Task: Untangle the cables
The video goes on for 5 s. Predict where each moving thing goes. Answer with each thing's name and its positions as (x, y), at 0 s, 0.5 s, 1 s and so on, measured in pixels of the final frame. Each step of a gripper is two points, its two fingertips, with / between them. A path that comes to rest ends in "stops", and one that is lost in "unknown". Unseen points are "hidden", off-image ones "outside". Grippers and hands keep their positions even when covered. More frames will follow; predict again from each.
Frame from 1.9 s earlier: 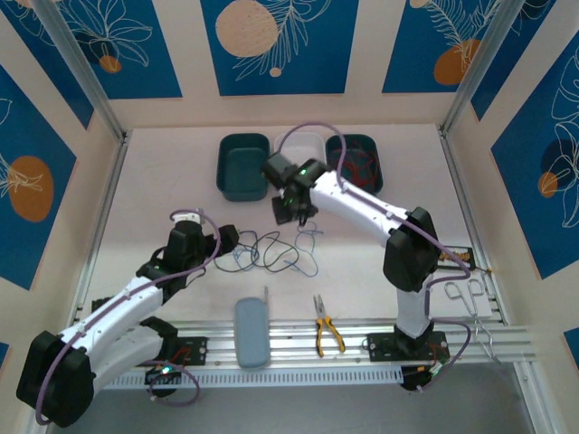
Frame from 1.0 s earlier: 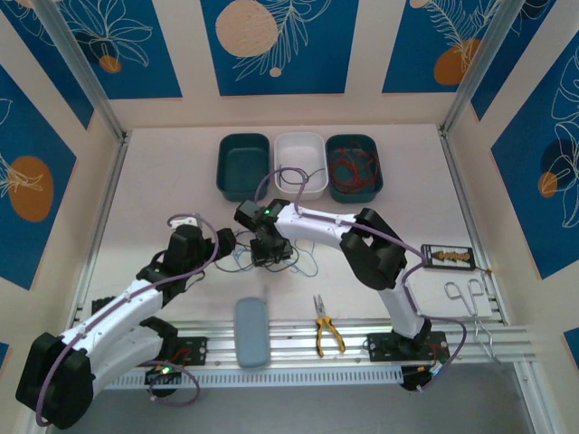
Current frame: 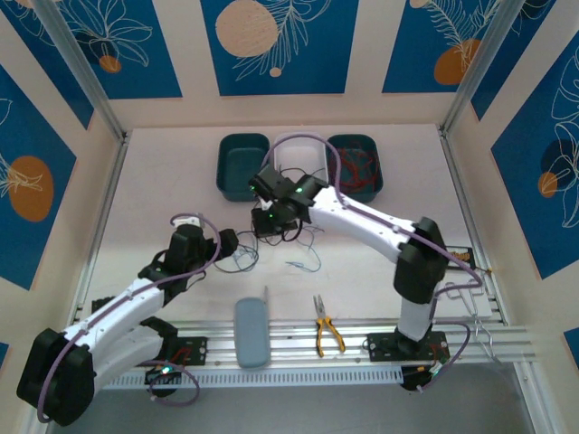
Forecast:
black cable: (271, 228) (273, 207) (289, 177) (300, 173) (299, 177) stops
robot's right gripper: (263, 231)/(263, 231) (269, 211)/(269, 211) (285, 181)/(285, 181) (295, 165)/(295, 165) (296, 171)/(296, 171) (294, 178)/(294, 178) (286, 184)/(286, 184) (280, 187)/(281, 187) (287, 182)/(297, 181) (288, 169)/(300, 168) (281, 183)/(289, 182)

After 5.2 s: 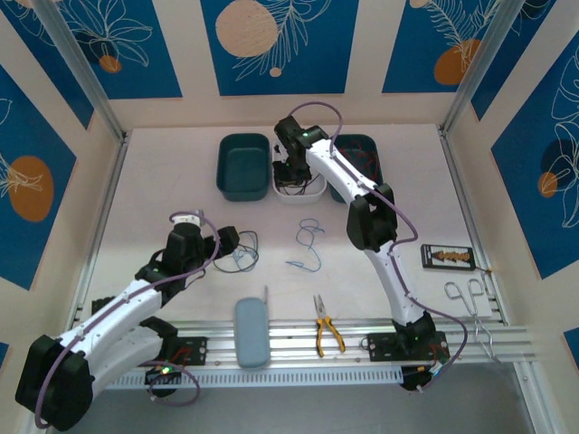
black cable: (237, 252) (237, 252) (237, 252) (237, 252) (237, 252) (237, 252) (239, 251) (246, 234) (248, 225) (250, 202) (254, 190)
light blue cable: (242, 255) (242, 255) (242, 255) (242, 255) (242, 255) (242, 254) (242, 250) (244, 239) (238, 234) (225, 233) (245, 234)
robot's left gripper: (205, 240)/(232, 231) (205, 241)/(232, 232) (203, 241)/(230, 232) (198, 240)/(225, 229) (208, 247)/(232, 236) (209, 252)/(229, 242) (212, 255)/(227, 248) (219, 252)/(221, 252) (214, 249)/(214, 249) (211, 250)/(213, 248) (206, 256)/(218, 248)
robot's right gripper: (282, 185)/(288, 185) (293, 180)/(293, 180) (287, 176)/(297, 175) (279, 190)/(294, 188) (260, 240)/(273, 239) (256, 245)/(266, 244) (260, 243)/(260, 243) (263, 219)/(263, 219) (278, 204)/(278, 204) (295, 176)/(295, 176) (287, 153)/(287, 153)

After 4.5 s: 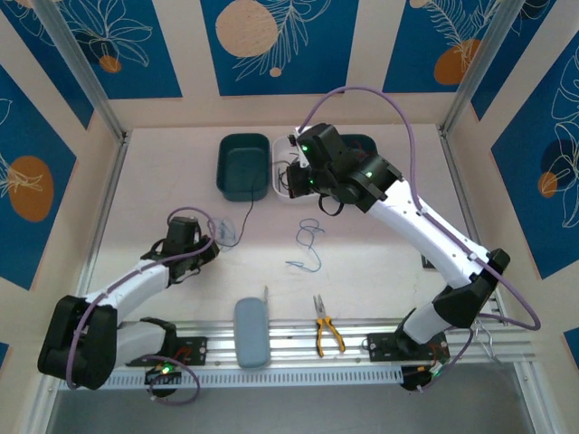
black cable: (250, 201) (254, 190) (258, 179) (256, 169) (255, 160) (254, 152) (252, 155) (251, 158) (278, 149) (311, 137) (345, 124)
light blue cable: (224, 233) (247, 234) (265, 233) (264, 226) (262, 218) (261, 213) (260, 216) (258, 218) (248, 224) (235, 230) (222, 236)
robot's left gripper: (210, 250)/(214, 248) (206, 256)/(219, 248) (218, 228)/(239, 221) (244, 224)/(251, 222) (246, 241)/(246, 241) (245, 227)/(256, 225) (254, 221)/(267, 226) (253, 223)/(262, 227) (244, 226)/(244, 226) (211, 245)/(211, 245) (210, 244)/(210, 244)
robot's right gripper: (294, 174)/(294, 174) (287, 151)/(287, 151) (271, 151)/(271, 151) (259, 142)/(259, 142) (269, 114)/(269, 114) (271, 112)/(271, 112) (269, 113)/(270, 113) (267, 116)/(267, 116) (292, 101)/(292, 101) (376, 77)/(377, 77) (389, 80)/(390, 80)

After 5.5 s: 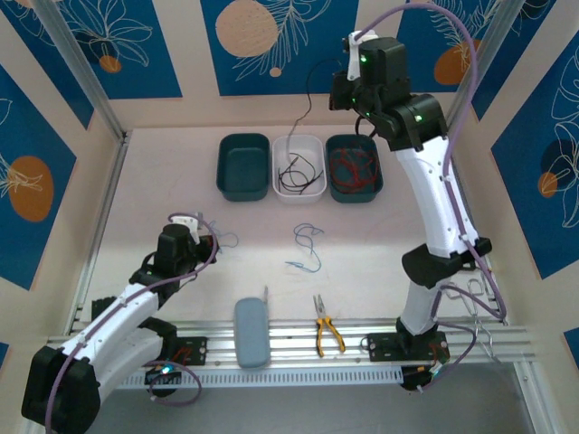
black cable: (306, 111) (319, 128) (322, 118) (321, 120) (320, 127) (324, 117) (318, 115) (306, 125) (310, 132) (309, 139) (303, 151)
robot's right gripper: (342, 78)/(343, 78) (333, 90)/(333, 90) (340, 76)/(340, 76) (338, 81)/(339, 81) (332, 94)/(332, 94) (338, 72)/(338, 72) (325, 64)/(325, 64) (316, 83)/(316, 83) (326, 89)/(326, 89) (330, 96)/(330, 96) (297, 127)/(297, 127)

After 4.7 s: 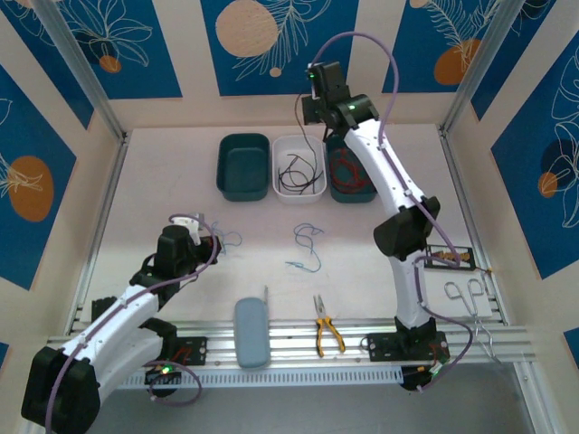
black cable: (308, 142) (300, 157) (295, 168) stops
light blue cable: (223, 238) (224, 239) (224, 240) (224, 240) (225, 240) (226, 241) (229, 237) (236, 224) (239, 219) (246, 220) (247, 219)
robot's left gripper: (217, 239)/(217, 239) (217, 239)/(217, 239) (218, 241)/(218, 241) (218, 241)/(218, 241) (218, 241)/(218, 241) (218, 243)/(219, 243) (220, 239)/(220, 239) (229, 220)/(229, 220) (236, 219)/(236, 219) (236, 220)/(236, 220) (217, 223)/(217, 223)
robot's right gripper: (318, 105)/(318, 105) (292, 138)/(292, 138) (308, 162)/(308, 162) (317, 162)/(317, 162) (313, 166)/(313, 166) (309, 157)/(319, 156) (305, 156)/(320, 155) (280, 208)/(295, 206) (250, 221)/(264, 217) (270, 213)/(270, 213) (289, 202)/(289, 202)

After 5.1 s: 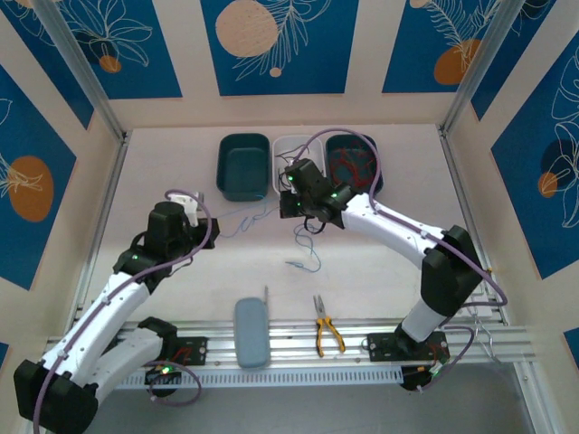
light blue cable: (247, 219) (205, 220) (226, 207) (235, 164) (240, 143) (246, 153) (249, 166) (248, 172) (246, 177) stops
robot's left gripper: (214, 222)/(214, 222) (191, 216)/(191, 216) (195, 195)/(195, 195) (212, 125)/(212, 125) (221, 111)/(221, 111) (229, 126)/(229, 126) (236, 153)/(236, 153) (241, 182)/(241, 182) (240, 190)/(243, 189) (230, 160)/(254, 156) (221, 171)/(250, 168)
robot's right gripper: (290, 201)/(290, 201) (342, 187)/(347, 187) (337, 184)/(357, 185) (331, 185)/(366, 189) (333, 190)/(368, 194) (338, 190)/(374, 195) (342, 190)/(378, 196) (340, 194)/(376, 200) (332, 213)/(366, 218) (322, 233)/(348, 236) (319, 248)/(337, 249)

